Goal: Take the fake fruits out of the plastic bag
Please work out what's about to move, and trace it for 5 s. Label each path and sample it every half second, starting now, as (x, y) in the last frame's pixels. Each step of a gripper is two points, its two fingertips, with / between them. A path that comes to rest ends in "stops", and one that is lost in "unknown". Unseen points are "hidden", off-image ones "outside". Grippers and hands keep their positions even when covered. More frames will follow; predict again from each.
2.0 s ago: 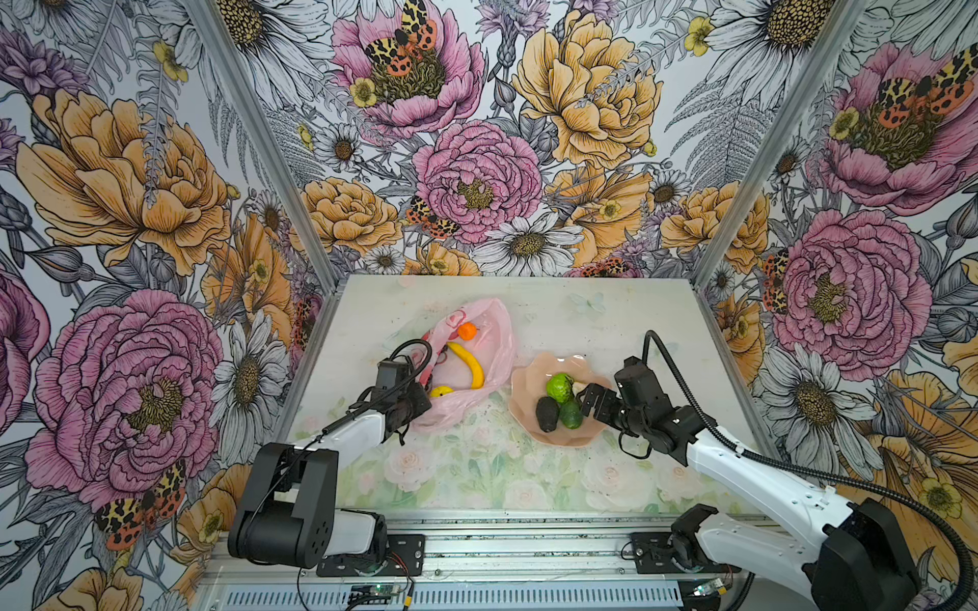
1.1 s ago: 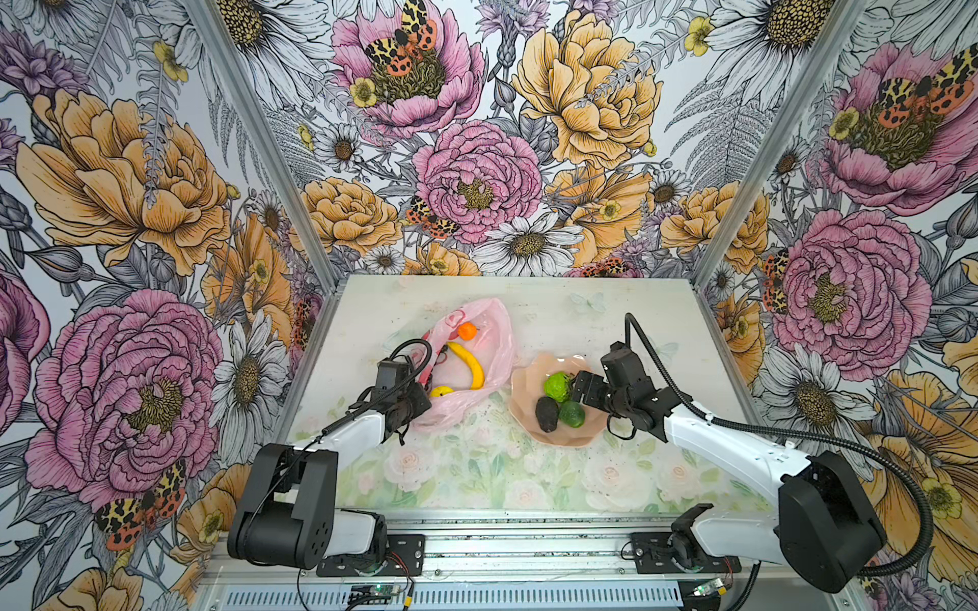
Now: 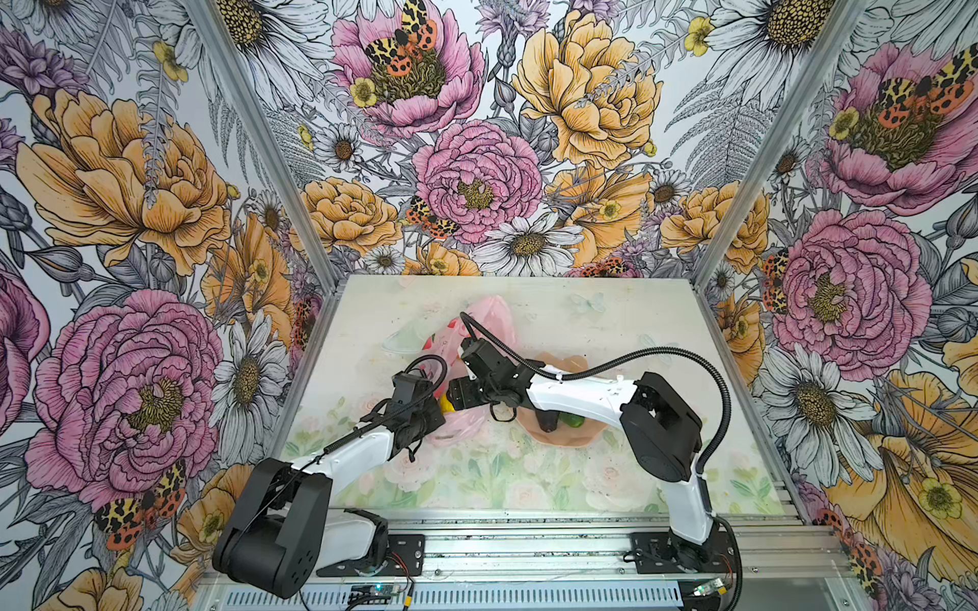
round yellow fruit: (448, 403) hidden hidden hidden (466, 383) hidden hidden hidden hidden hidden hidden
robot's right gripper: (448, 395)/(474, 389) (444, 404)/(473, 395) (441, 406)/(466, 397) (442, 398)/(464, 390) (452, 383)/(475, 375) (486, 374)/(510, 368) (514, 372)/(537, 369) (516, 381)/(540, 377) (515, 384)/(542, 380) stops

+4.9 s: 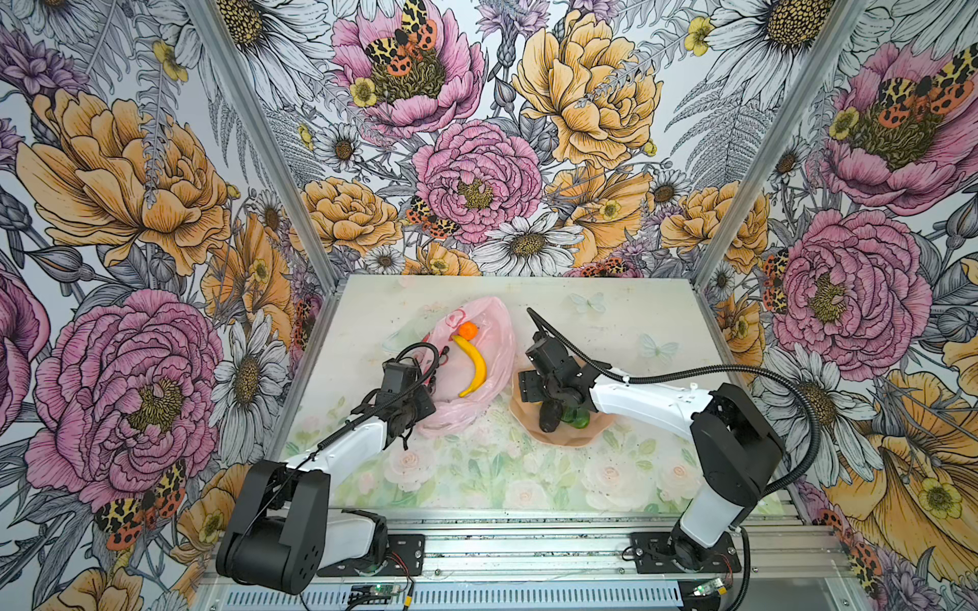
pink plastic bag: (465, 367) (463, 367) (460, 375) (457, 382) (456, 384) (454, 385) (454, 385) (454, 386) (454, 386) (453, 390) (451, 396)
yellow banana: (475, 365) (475, 365) (475, 371) (475, 376) (473, 374) (470, 374) (468, 374) (468, 376) (468, 377) (465, 385) (461, 396)
dark grape bunch: (432, 368) (432, 369) (431, 378) (429, 385) stops
robot's left gripper: (423, 403)/(423, 403) (422, 402)/(423, 402) (420, 407)/(421, 407) (411, 414)/(411, 414) (409, 418)/(409, 418) stops
robot's right gripper: (521, 384)/(549, 381) (513, 370)/(543, 366) (462, 370)/(485, 363) (460, 369)/(480, 364) (460, 352)/(479, 348) (461, 338)/(482, 335) (453, 343)/(477, 340) (455, 344)/(471, 341) (453, 340)/(470, 337) (457, 357)/(474, 353) (459, 371)/(478, 365)

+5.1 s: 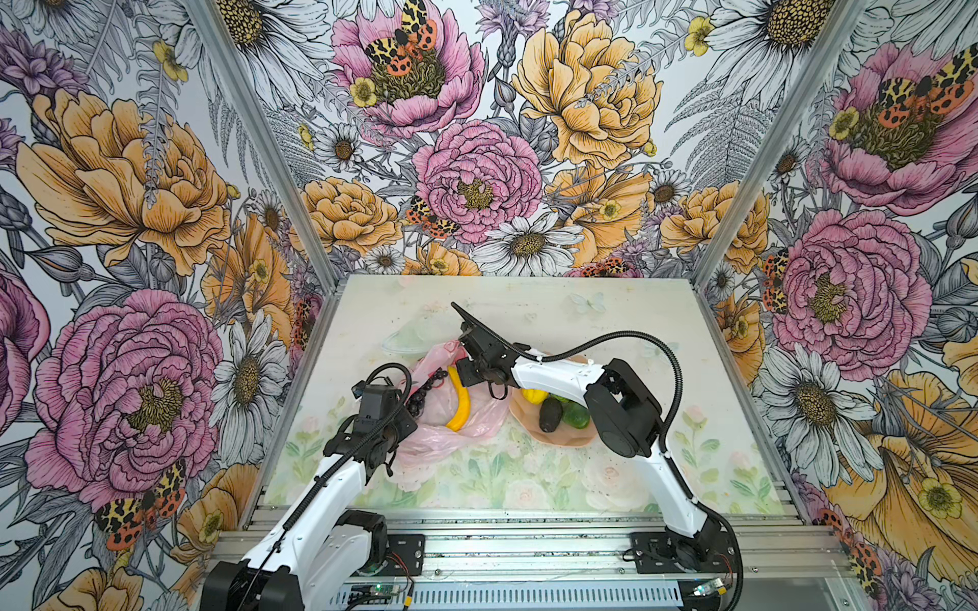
robot's left gripper: (402, 421)/(402, 421) (401, 421)/(401, 420) (401, 421)/(401, 420) (401, 421)/(401, 420) (399, 401)/(399, 401) stops
robot's right gripper: (460, 370)/(480, 364) (460, 365)/(480, 358) (456, 363)/(476, 357) (459, 364)/(474, 359) (464, 365)/(480, 359) (500, 366)/(517, 359) (546, 391)/(564, 385) (555, 406)/(573, 399) (553, 401)/(570, 393) (552, 403)/(573, 392) (546, 401)/(579, 386)

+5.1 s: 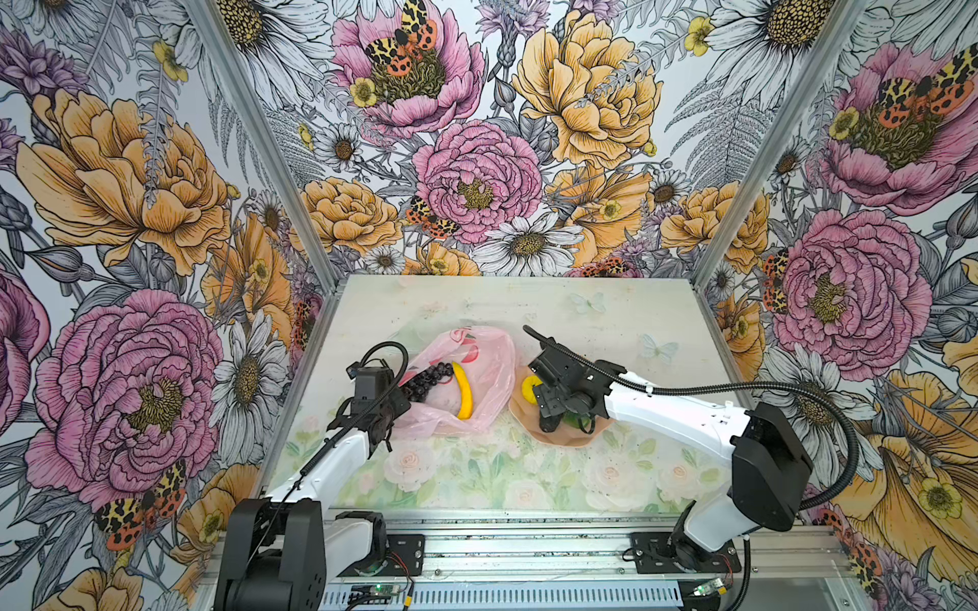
yellow banana: (463, 390) (471, 390) (475, 388) (472, 390) (471, 385) (485, 367) (534, 383) (572, 404) (575, 424) stops
robot's left gripper: (393, 399)/(394, 399) (411, 401)/(411, 401) (415, 403)/(415, 403) (420, 403)/(420, 403) (423, 406)/(423, 406) (420, 405)/(420, 405) (417, 400)/(417, 400) (412, 398)/(412, 398) (415, 395)/(415, 395) (427, 397)/(427, 397) (426, 397)/(426, 397)
robot's right gripper: (545, 396)/(579, 382) (501, 367)/(531, 359) (466, 390)/(490, 383) (465, 392)/(480, 388) (468, 385)/(478, 382) (480, 364)/(491, 362) (538, 378)/(548, 378) (579, 404)/(590, 408) (581, 422)/(590, 429) stops

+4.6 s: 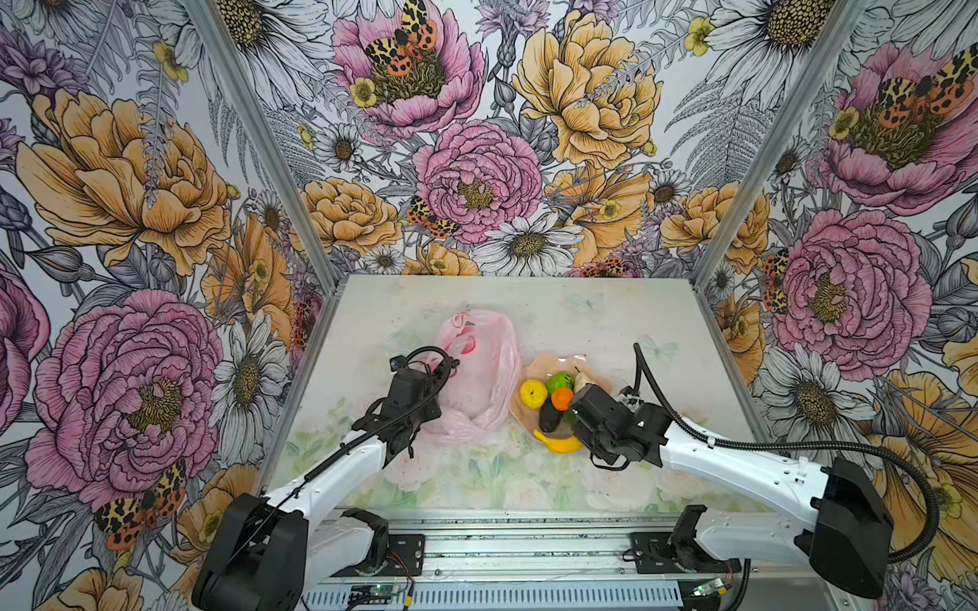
pink plastic bag: (469, 376) (469, 376) (469, 376) (468, 376) (465, 377) (462, 381) (455, 388) stops
dark grape bunch: (439, 377) (439, 377) (439, 377) (438, 378) (436, 379) (433, 382) (425, 396) (422, 400) (424, 398) (431, 388) hidden
robot's left gripper: (426, 397)/(426, 397) (426, 397)/(426, 397) (427, 397)/(427, 397) (422, 394)/(423, 394) (416, 399)/(416, 399) (411, 414)/(411, 414) (403, 423)/(403, 423) (397, 437)/(397, 437) (403, 441)/(403, 441) (406, 443)/(406, 443) (409, 446)/(409, 446)
robot's right gripper: (580, 428)/(589, 437) (580, 425)/(590, 434) (576, 418)/(590, 432) (577, 408)/(595, 426) (546, 368)/(572, 379) (456, 391)/(483, 389) (441, 405)/(466, 399) (425, 418)/(451, 407) (406, 420)/(438, 406) (410, 416)/(440, 401) (432, 396)/(460, 386)

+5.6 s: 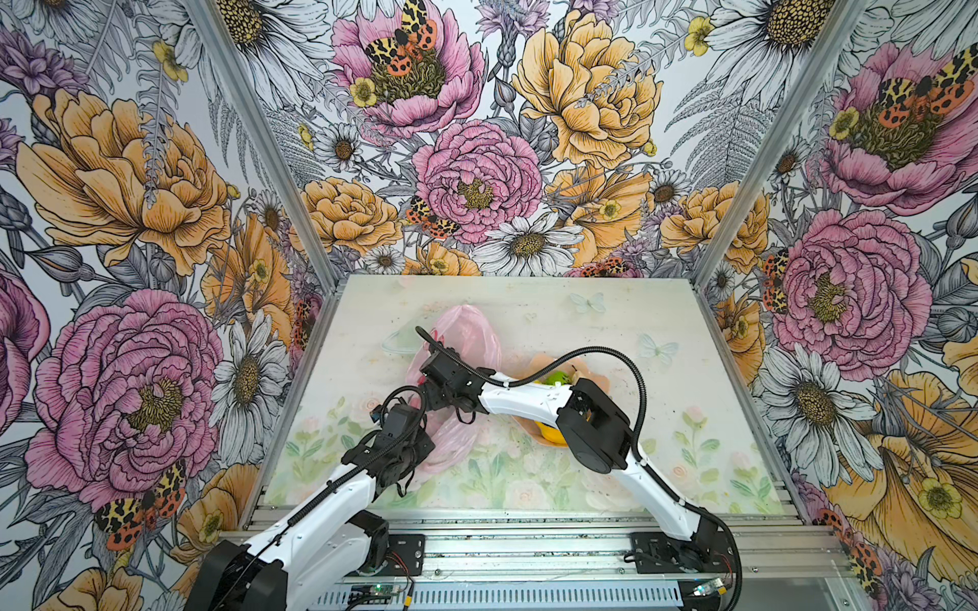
pink plastic bag: (457, 385) (458, 382) (458, 375) (456, 365) (450, 358) (445, 356) stops
dark grape bunch: hidden hidden (439, 367) (451, 366) (477, 358) (524, 355) (536, 362) (538, 365) (548, 364) (556, 367) (558, 368)
robot's left gripper: (422, 445)/(422, 445) (421, 442)/(421, 442) (409, 421)/(409, 421) (405, 405)/(405, 405) (393, 395)/(393, 395) (386, 396)/(386, 396) stops
robot's right gripper: (426, 392)/(453, 382) (434, 385)/(445, 381) (440, 383)/(448, 379) (448, 381)/(457, 377) (473, 371)/(482, 368) (518, 363)/(527, 362) (533, 367)/(541, 367) (528, 376)/(535, 376) (538, 370)/(545, 371) (550, 373)/(559, 377) (556, 374)/(572, 382)

